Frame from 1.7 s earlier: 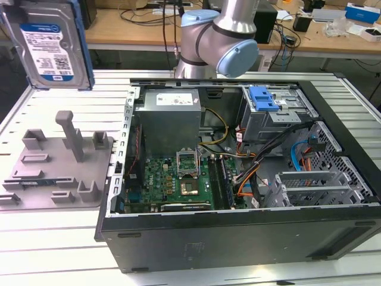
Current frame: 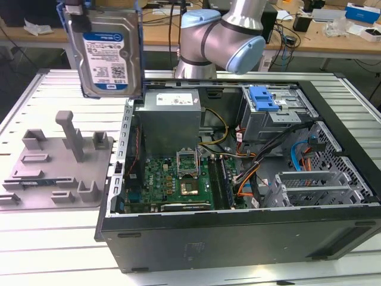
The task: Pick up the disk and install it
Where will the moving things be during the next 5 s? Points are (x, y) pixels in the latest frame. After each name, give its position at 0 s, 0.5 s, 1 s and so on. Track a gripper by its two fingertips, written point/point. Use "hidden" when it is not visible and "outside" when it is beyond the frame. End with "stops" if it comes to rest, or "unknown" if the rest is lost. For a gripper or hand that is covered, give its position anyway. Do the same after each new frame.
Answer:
hard drive in blue caddy: (106, 51) (124, 55) (142, 59) (161, 63) (181, 68) (201, 72) (217, 75) (230, 77) (243, 79) stops
gripper: (87, 23)/(82, 30) (111, 28)/(108, 35) (126, 32)/(123, 39) (145, 37)/(144, 45) (165, 41)/(164, 49) (183, 44)/(184, 52) (202, 47)/(204, 56) (222, 50)/(225, 59) (227, 51)/(231, 60) stops

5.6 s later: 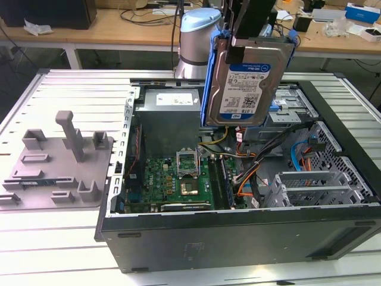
hard drive in blue caddy: (247, 81) (254, 87) (261, 93) (268, 99) (275, 105) (284, 111) (299, 115) (314, 119) (328, 122) (335, 124) (341, 125)
gripper: (228, 52)/(232, 62) (231, 57)/(235, 68) (236, 66)/(241, 78) (242, 72)/(247, 85) (254, 76)/(260, 89) (263, 81)/(270, 95) (282, 87)/(290, 101) (296, 90)/(304, 105) (314, 94)/(324, 109) (324, 96)/(335, 111) (331, 98)/(342, 113)

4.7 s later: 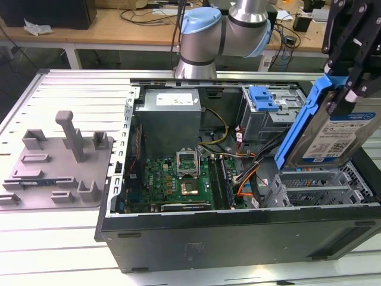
hard drive in blue caddy: (338, 125) (343, 125) (345, 126) (345, 126) (347, 127) (347, 128) (346, 130) (346, 132) (345, 134) (345, 135) (344, 137)
gripper: (327, 97)/(338, 111) (333, 98)/(344, 113) (333, 99)/(344, 113) (333, 99)/(344, 113) (335, 99)/(346, 114) (334, 101)/(345, 116) (334, 103)/(345, 118) (334, 106)/(345, 121) (333, 107)/(344, 122) (333, 109)/(344, 124) (332, 112)/(343, 127)

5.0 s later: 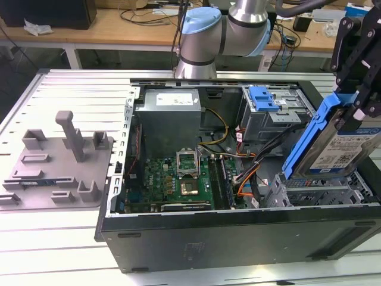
hard drive in blue caddy: (344, 137) (343, 139) (341, 142) (340, 144) (338, 147) (336, 149) (335, 152) (332, 156) (329, 161) (324, 168) (319, 175)
gripper: (332, 112)/(343, 127) (331, 114)/(342, 129) (330, 117)/(340, 132) (329, 119)/(339, 134) (327, 121)/(337, 136) (326, 123)/(336, 138) (324, 127)/(333, 142) (321, 132)/(330, 146) (317, 137)/(326, 152) (313, 142)/(323, 159) (311, 137)/(326, 163)

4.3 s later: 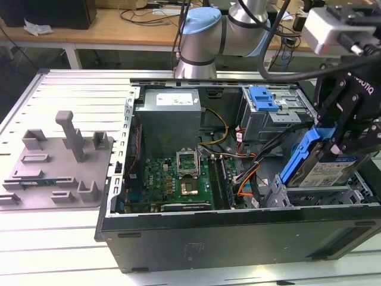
hard drive in blue caddy: (326, 165) (321, 172) (315, 179) (310, 186) (305, 193) (302, 195) stops
gripper: (315, 142)/(323, 157) (312, 139)/(324, 161) (311, 137)/(326, 163) (311, 137)/(326, 163) (311, 137)/(326, 163) (310, 135)/(324, 160) (308, 134)/(324, 154) (304, 129)/(320, 146) (299, 122)/(310, 134) (306, 117)/(314, 125) (320, 118)/(329, 126)

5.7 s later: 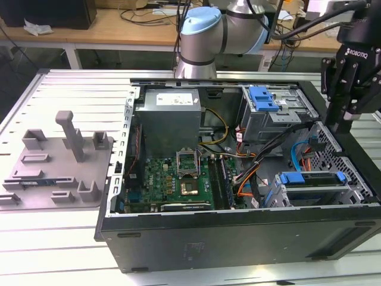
gripper: (330, 124)/(339, 132) (328, 127)/(337, 134) (328, 129)/(337, 136) (327, 129)/(336, 135) (327, 129)/(336, 135) (326, 128)/(335, 134) (324, 127)/(333, 133) (322, 130)/(330, 136) (320, 134)/(327, 140) (316, 138)/(324, 143) (315, 140)/(322, 146)

